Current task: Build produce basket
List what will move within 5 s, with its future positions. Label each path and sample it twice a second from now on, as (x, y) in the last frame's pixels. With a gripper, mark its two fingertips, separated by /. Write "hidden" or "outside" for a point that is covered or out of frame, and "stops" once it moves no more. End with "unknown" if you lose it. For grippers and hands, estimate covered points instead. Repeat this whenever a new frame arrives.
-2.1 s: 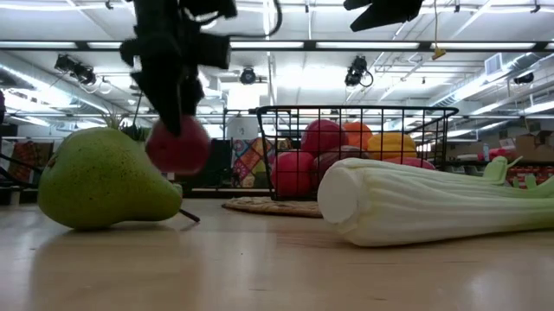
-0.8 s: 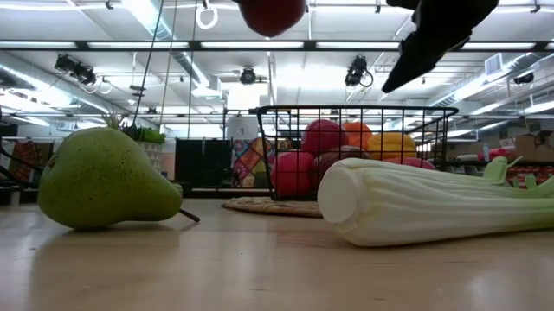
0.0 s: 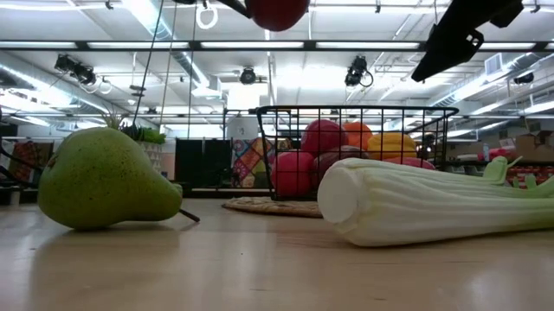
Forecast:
red apple: (277, 1) (278, 0) (279, 6) (279, 6) hidden hidden hidden hidden (295, 121) (301, 118) (306, 116)
robot's left gripper: outside/(252, 13) outside/(255, 12) outside/(253, 17) outside outside outside (311, 17)/outside (294, 116)/(308, 91) (294, 123)/(302, 101) (308, 112)/(316, 87) (305, 114)/(315, 97)
robot's right gripper: (428, 49)/(414, 80) (432, 45)/(417, 77) (432, 45)/(417, 77) (429, 48)/(414, 78) (427, 46)/(412, 76) (422, 43)/(407, 74) stops

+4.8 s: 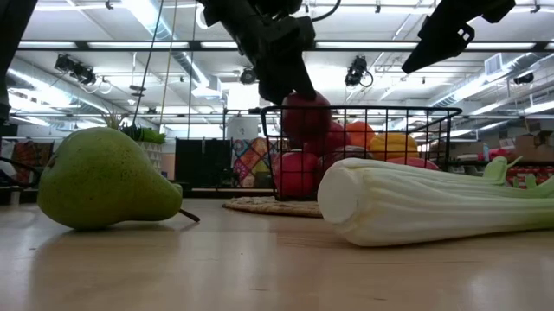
red apple: (306, 117) (307, 116) (306, 116) (310, 113) (314, 104) (311, 96) (311, 112) (312, 127) stops
robot's left gripper: (304, 115)/(314, 97) (303, 115)/(317, 95) (304, 115)/(318, 95) (304, 115)/(326, 88) (316, 105)/(334, 78) (318, 90)/(335, 66) (305, 82)/(319, 64) (291, 85)/(305, 78) (241, 79)/(229, 68) (192, 79)/(173, 45) (147, 130)/(102, 122)
robot's right gripper: (420, 39)/(404, 71) (418, 40)/(403, 70) (437, 25)/(410, 67) outside/(393, 39) outside outside outside outside outside outside outside

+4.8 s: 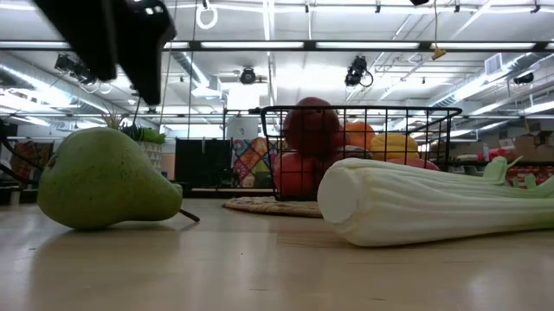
green pear: (106, 181) (97, 180) (104, 151) (123, 102) (141, 54) (191, 28) (262, 1) (282, 8) (272, 41) (288, 34) (298, 28)
robot's left gripper: (154, 104)/(114, 78) (147, 171)/(108, 196) (125, 201)/(81, 225) (138, 153)/(103, 162) (169, 70)/(149, 65) (219, 36)/(194, 50) outside/(263, 22) outside/(278, 31) (292, 42)/(273, 53) (315, 45)/(309, 27) (310, 51)/(321, 1)
robot's right gripper: outside outside outside outside outside outside/(431, 29) outside/(433, 26) stops

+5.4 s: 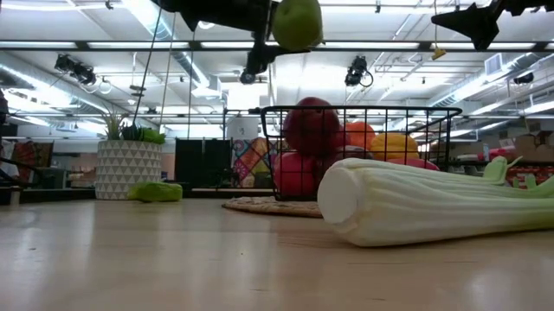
green pear: (297, 22) (296, 23) (299, 63) (300, 98) (296, 111) (291, 124) (289, 130) stops
robot's left gripper: (310, 47)/outside (311, 46)/outside (321, 69)/(335, 27) (311, 103)/(325, 87) (311, 102)/(324, 90) (305, 119)/(318, 108) (300, 103)/(313, 94) (232, 119)/(239, 111) (174, 168)/(189, 172) (166, 169)/(182, 179) (161, 188)/(172, 200)
robot's right gripper: outside/(431, 21) outside/(431, 21) outside/(431, 21) outside/(430, 18) outside/(430, 18) outside/(430, 18) outside/(430, 15) outside/(430, 15) outside/(429, 8) outside/(429, 3) outside/(429, 2)

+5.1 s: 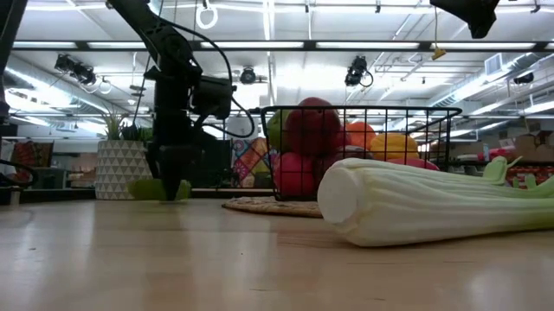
small green cucumber: (159, 190) (174, 192) (175, 192) (160, 182) (202, 126) (246, 69) (256, 37) (271, 28) (304, 31) (338, 33) (329, 55)
robot's left gripper: (161, 190)/(172, 201) (171, 195)/(172, 201) (175, 196)/(176, 200) (158, 192)/(157, 195) (195, 134)/(196, 132) (256, 79)/(246, 77) (279, 35)/(257, 54) (289, 23)/(266, 46) outside/(288, 7) (344, 27)/(345, 15) (325, 76)/(334, 63)

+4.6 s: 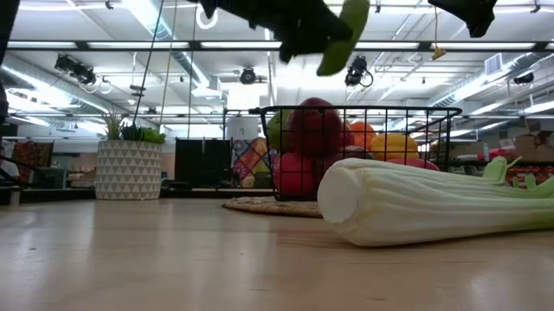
small green cucumber: (345, 34) (325, 60) (338, 87) (331, 104) (328, 111) (324, 122) stops
robot's left gripper: (343, 47)/(350, 33) (323, 71)/(332, 59) (334, 95)/(340, 91) (327, 111)/(331, 110) (325, 118)/(330, 117) (321, 95)/(327, 91) (311, 56)/(306, 43) (275, 62)/(267, 48) (231, 43)/(215, 21) (185, 50)/(161, 19) (156, 53)/(128, 19)
robot's right gripper: outside/(427, 0) outside outside outside outside outside outside outside (386, 9)/(366, 45) (400, 107)/(368, 118) (433, 163)/(363, 164)

